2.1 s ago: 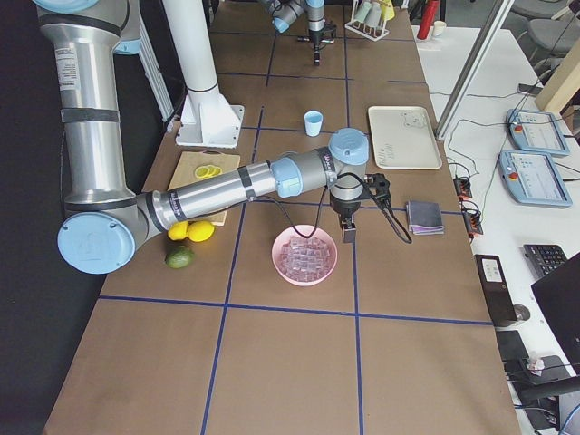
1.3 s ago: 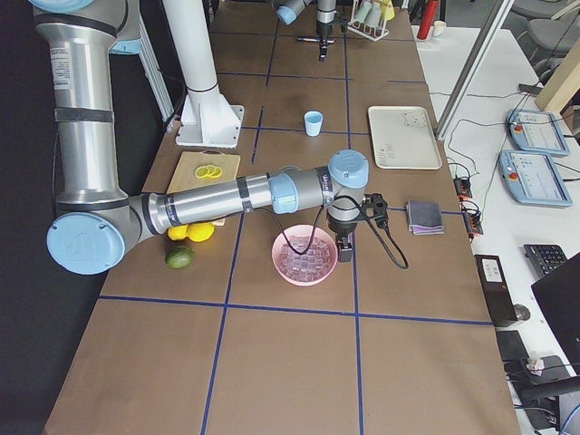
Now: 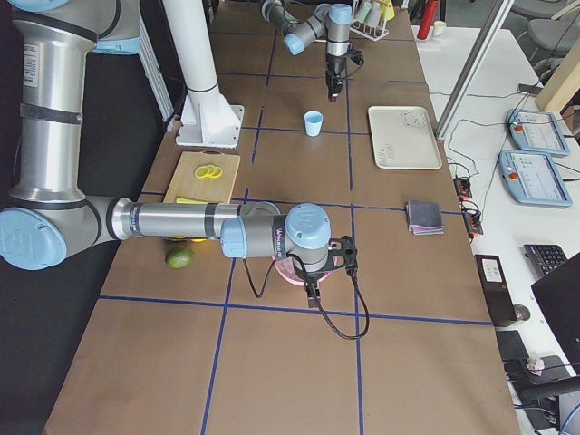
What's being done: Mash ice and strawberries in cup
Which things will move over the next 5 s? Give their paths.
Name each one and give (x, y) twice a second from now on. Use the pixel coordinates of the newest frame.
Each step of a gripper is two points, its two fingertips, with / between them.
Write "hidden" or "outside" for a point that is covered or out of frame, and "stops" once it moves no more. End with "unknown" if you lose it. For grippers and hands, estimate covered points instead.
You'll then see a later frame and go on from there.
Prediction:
small red strawberry: (333, 99) (326, 105) (318, 111) hidden hidden hidden hidden hidden hidden hidden hidden
robot's left gripper: (328, 100)/(331, 103) (319, 108)/(321, 111) (314, 111)/(316, 115) (313, 112)/(315, 115) (312, 106)/(317, 115) (319, 101)/(325, 110) (335, 79)/(340, 87) (341, 46)/(342, 55) (334, 25)/(332, 33) (325, 23)/(324, 31) (324, 30)/(325, 37)
robot's right gripper: (309, 267)/(313, 299) (309, 267)/(313, 299) (309, 266)/(313, 298) (309, 266)/(313, 298) (309, 266)/(314, 298) (310, 266)/(314, 298) (309, 272)/(313, 304) (305, 276)/(307, 308) stops

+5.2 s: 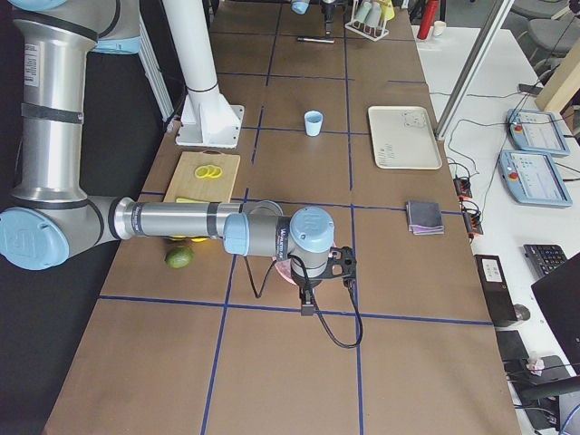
steel muddler with black tip: (315, 40) (315, 40) (315, 40) (316, 39) (318, 37) (321, 35) (324, 33) (334, 30) (341, 30) (335, 41) (329, 51)
robot's left gripper: (324, 31)/(324, 39) (324, 34)/(324, 42) (324, 37)/(324, 45) (325, 38)/(324, 46) (324, 40)/(324, 46) (325, 42)/(325, 44) (333, 34)/(332, 36) (348, 17)/(346, 19) (355, 18)/(353, 19) (350, 24)/(347, 26) (338, 37)/(334, 40)
robot's right gripper: (304, 276)/(306, 308) (304, 276)/(306, 309) (304, 276)/(306, 309) (304, 277)/(305, 310) (303, 279)/(304, 312) (304, 278)/(305, 311) (305, 275)/(307, 307) (307, 268)/(309, 300) (307, 267)/(310, 299) (311, 263)/(314, 295) (312, 261)/(316, 293)

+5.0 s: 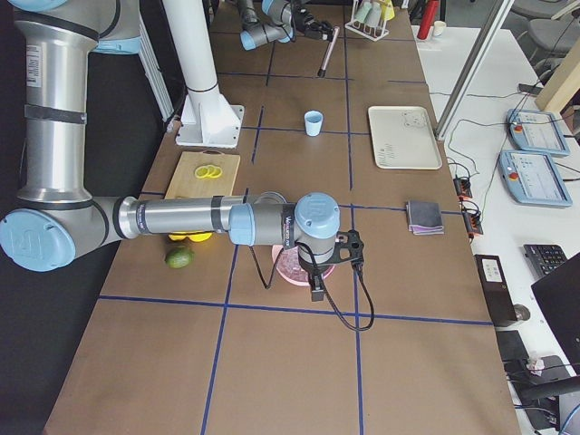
steel muddler with black tip: (329, 52) (326, 63) (322, 75) (322, 84) (323, 90) (323, 94) (321, 97) (319, 100) (322, 89) (327, 74) (331, 59)
robot's left gripper: (337, 38)/(333, 40) (328, 48)/(324, 50) (328, 62)/(324, 64) (329, 72)/(325, 73) (330, 77)/(326, 79) (330, 82)/(326, 84) (325, 87)/(322, 90) (325, 88)/(322, 91) (325, 82)/(322, 85) (327, 61)/(323, 62) (335, 40)/(331, 41)

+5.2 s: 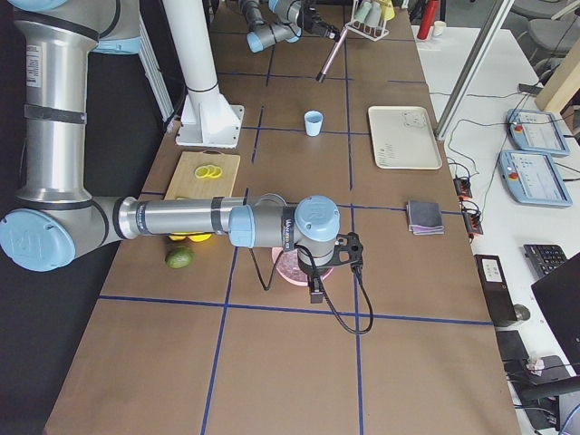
steel muddler with black tip: (333, 54) (344, 50) (341, 48) (329, 45) (318, 43) (316, 41) stops
robot's left gripper: (342, 40)/(339, 40) (360, 39)/(359, 38) (353, 48)/(354, 48) (339, 45)/(341, 46) (327, 44)/(329, 46) (320, 44)/(321, 46) (320, 43)/(319, 46) (322, 39)/(321, 42) (322, 38)/(321, 41) (322, 34)/(321, 42) (326, 24)/(325, 34)

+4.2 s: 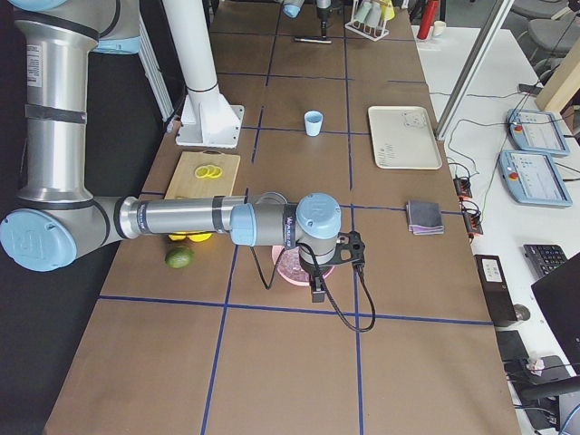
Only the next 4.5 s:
robot's left gripper: (322, 37)/(321, 41) (323, 32)/(322, 41) (330, 16)/(328, 26) outside/(332, 6) outside outside stops

